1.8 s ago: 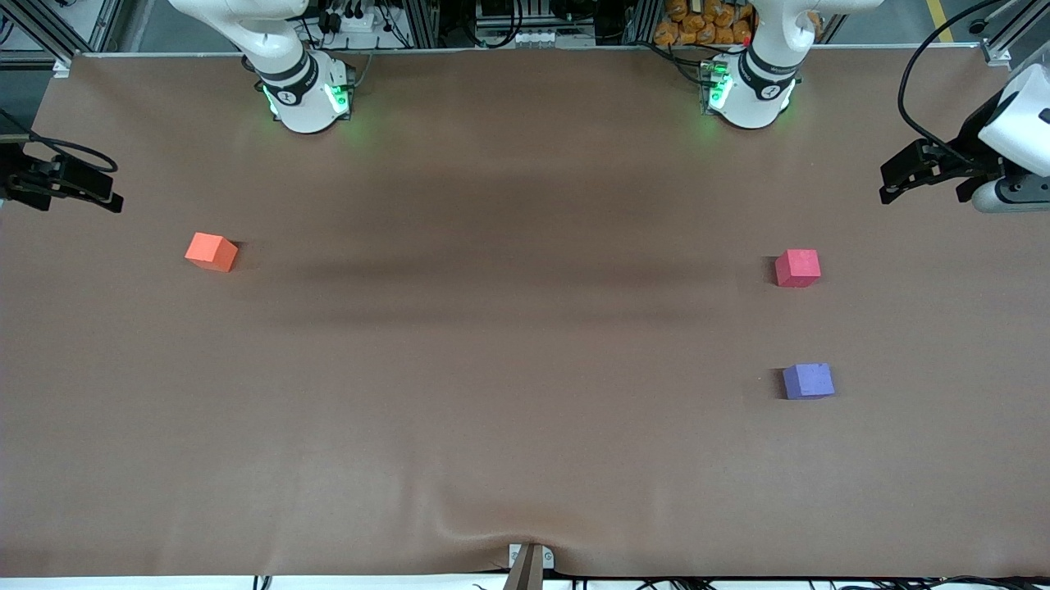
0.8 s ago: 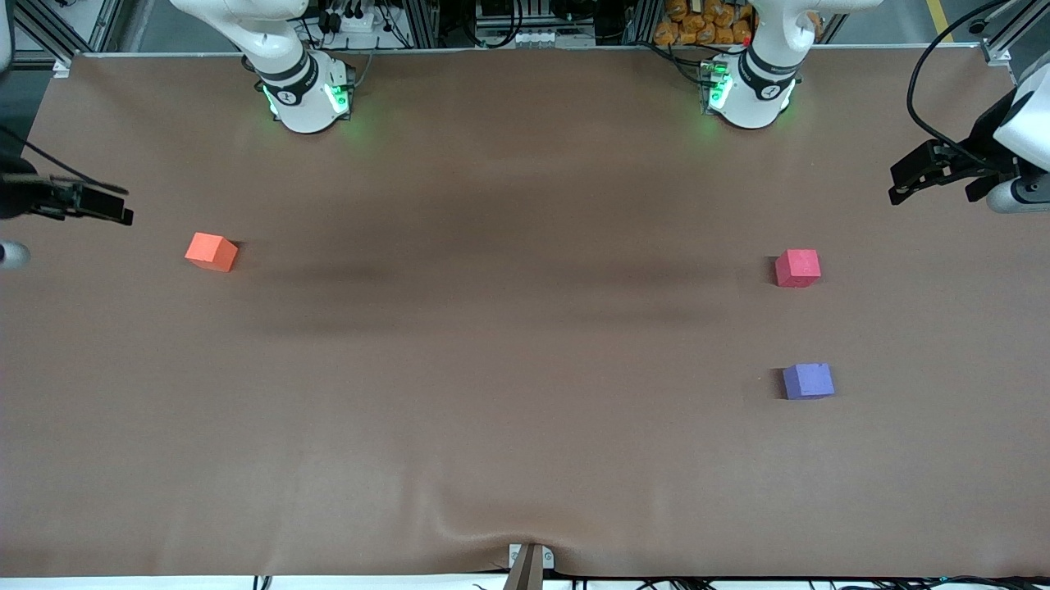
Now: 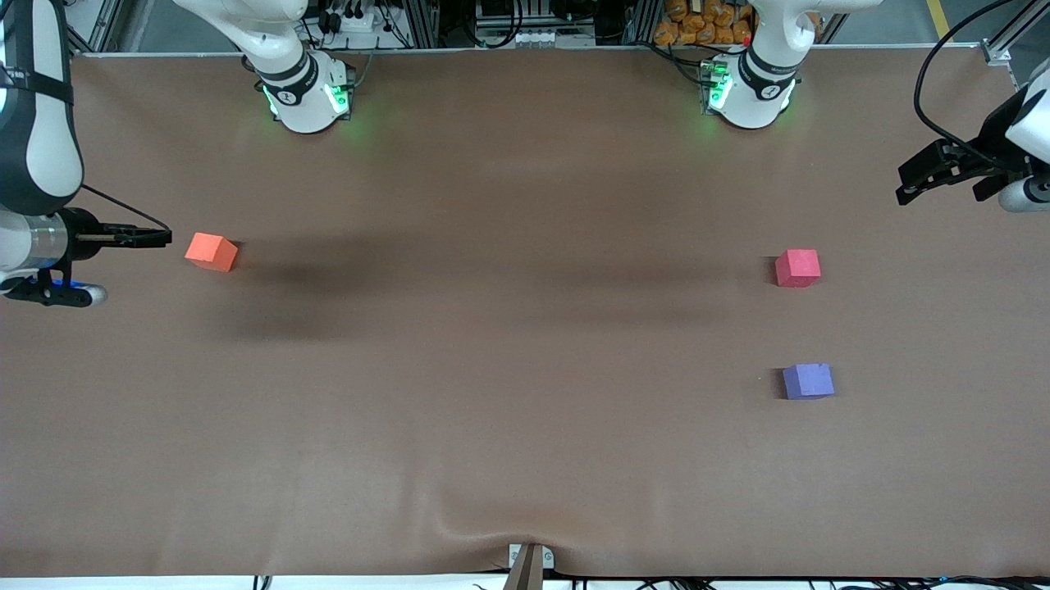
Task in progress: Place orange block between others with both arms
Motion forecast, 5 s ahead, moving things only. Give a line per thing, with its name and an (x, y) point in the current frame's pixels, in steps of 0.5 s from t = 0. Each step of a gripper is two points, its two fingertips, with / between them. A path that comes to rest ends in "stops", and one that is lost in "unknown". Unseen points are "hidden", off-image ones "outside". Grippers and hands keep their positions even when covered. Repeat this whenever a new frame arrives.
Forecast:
orange block: (212, 252) (212, 252) (212, 252) (215, 252) (215, 252) (212, 252) (215, 252) (231, 265) (288, 285) (379, 303) (459, 309)
robot's right gripper: (117, 230)/(168, 236) (114, 248)/(160, 255) (134, 248)/(174, 253) (186, 249)/(225, 249) (178, 249)/(217, 252) (184, 244)/(221, 247) (199, 246)/(232, 250) (213, 253)/(236, 254) (264, 279)/(290, 271) (367, 299)/(393, 285) (449, 302)/(474, 293)

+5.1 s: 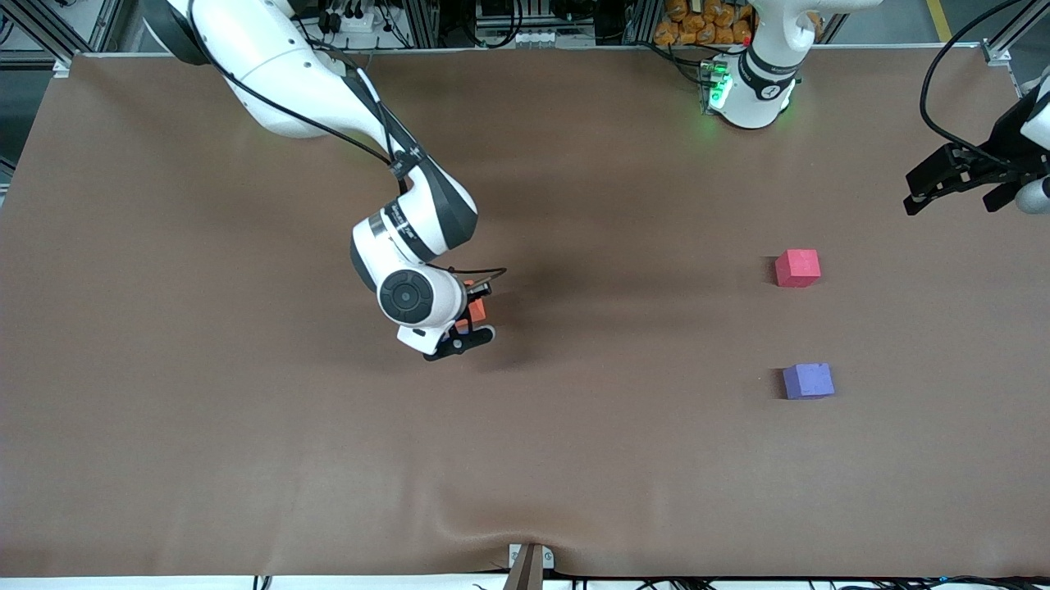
orange block: (468, 310) (482, 310) (485, 309) (488, 308) (489, 308) (489, 308) (489, 308) (489, 308) (489, 308) (489, 308) hidden
robot's left gripper: (910, 209)/(983, 205) (910, 209)/(983, 205) (911, 209)/(984, 205) (906, 209)/(979, 206) (886, 214)/(958, 212) (836, 237)/(906, 241) (736, 271)/(799, 278) (634, 269)/(692, 273) (549, 283)/(601, 281) (500, 297)/(549, 292) (474, 303)/(520, 296)
robot's right gripper: (451, 302)/(477, 293) (468, 304)/(494, 299) (477, 303)/(504, 299) (464, 303)/(506, 297) (416, 297)/(464, 291) (306, 295)/(356, 286) (220, 311)/(272, 309) (196, 329)/(249, 330) (208, 304)/(256, 299) (218, 272)/(268, 264) (143, 256)/(199, 253)

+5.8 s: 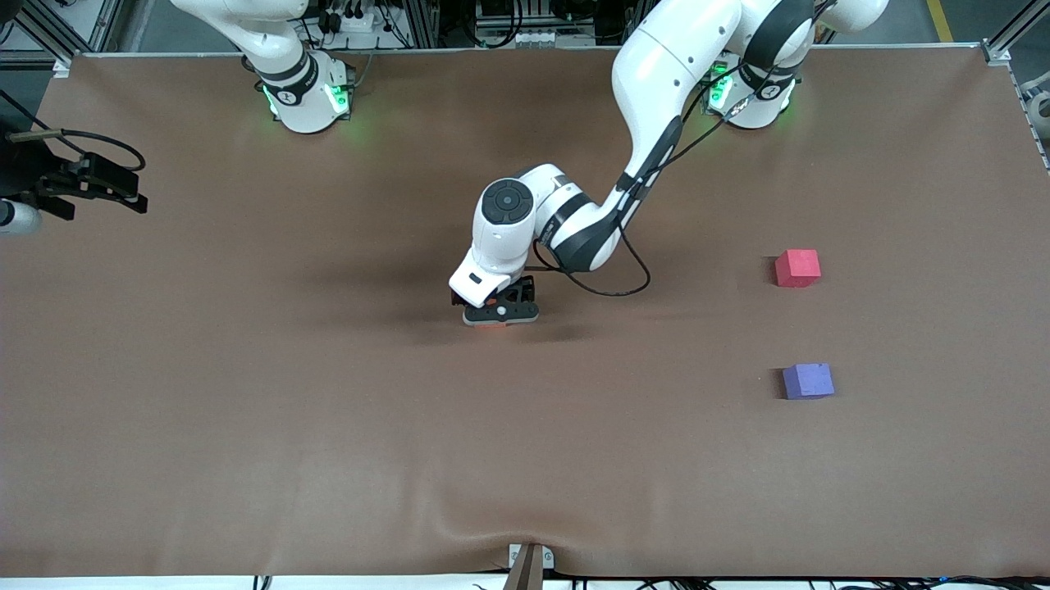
orange block: hidden hidden hidden hidden (552, 361) (710, 380) (782, 350) (835, 334) (839, 320) (825, 313) (816, 318)
robot's left gripper: (468, 308)/(511, 305) (464, 310)/(507, 308) (472, 313)/(507, 311) (476, 319)/(501, 317) (537, 362)/(567, 359) (695, 383)/(729, 382) (768, 358)/(800, 357) (823, 341)/(854, 341) (824, 324)/(851, 323) (819, 316)/(842, 317) (809, 322)/(831, 324)
robot's right gripper: (76, 213)/(143, 206) (50, 228)/(118, 213) (54, 223)/(122, 207) (61, 218)/(126, 204) (62, 213)/(127, 202) stops

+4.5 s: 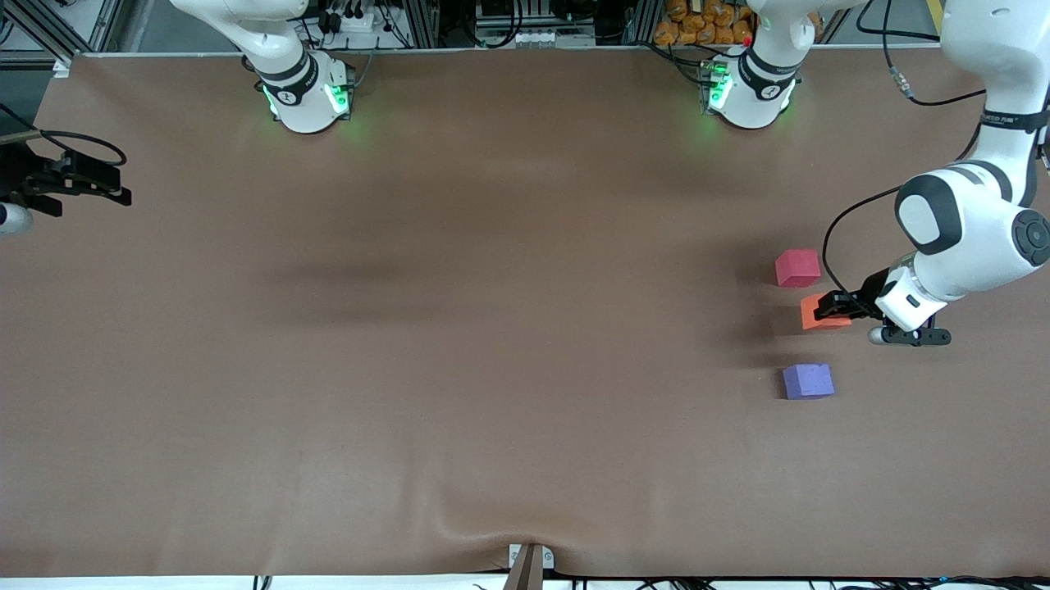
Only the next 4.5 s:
orange block: (825, 313) (816, 318) (807, 322) stops
robot's left gripper: (819, 316)/(842, 317) (810, 322)/(831, 324) (801, 326)/(823, 329) (795, 329)/(817, 331) (795, 333)/(824, 336) (822, 351)/(868, 353) (911, 317)/(976, 319) (950, 247)/(1023, 248) (953, 199)/(1028, 200) (928, 196)/(1000, 192)

